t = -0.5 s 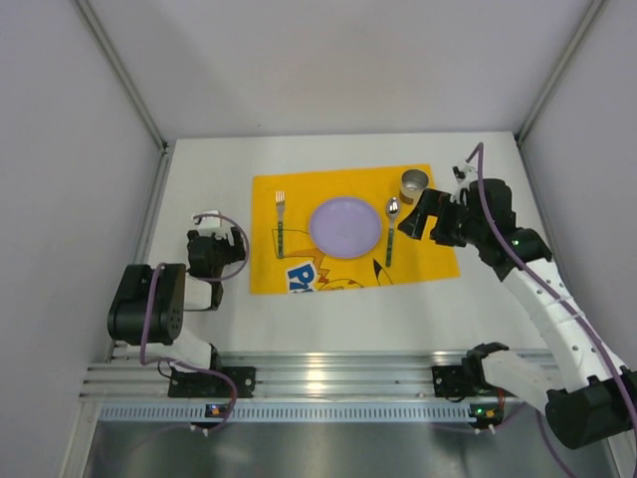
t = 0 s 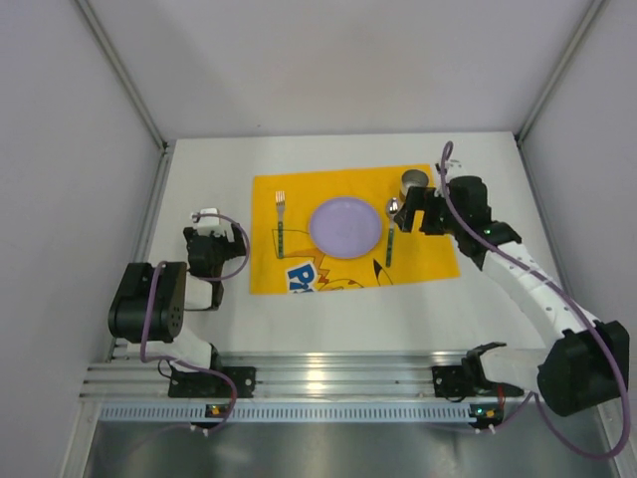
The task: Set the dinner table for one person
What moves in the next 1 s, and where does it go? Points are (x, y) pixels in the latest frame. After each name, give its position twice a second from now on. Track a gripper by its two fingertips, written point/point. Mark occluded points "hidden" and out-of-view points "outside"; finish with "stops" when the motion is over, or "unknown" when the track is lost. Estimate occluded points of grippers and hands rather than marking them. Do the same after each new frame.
robot's right gripper: (395, 218)/(426, 218) (433, 249)/(466, 247) (440, 226)/(473, 224)

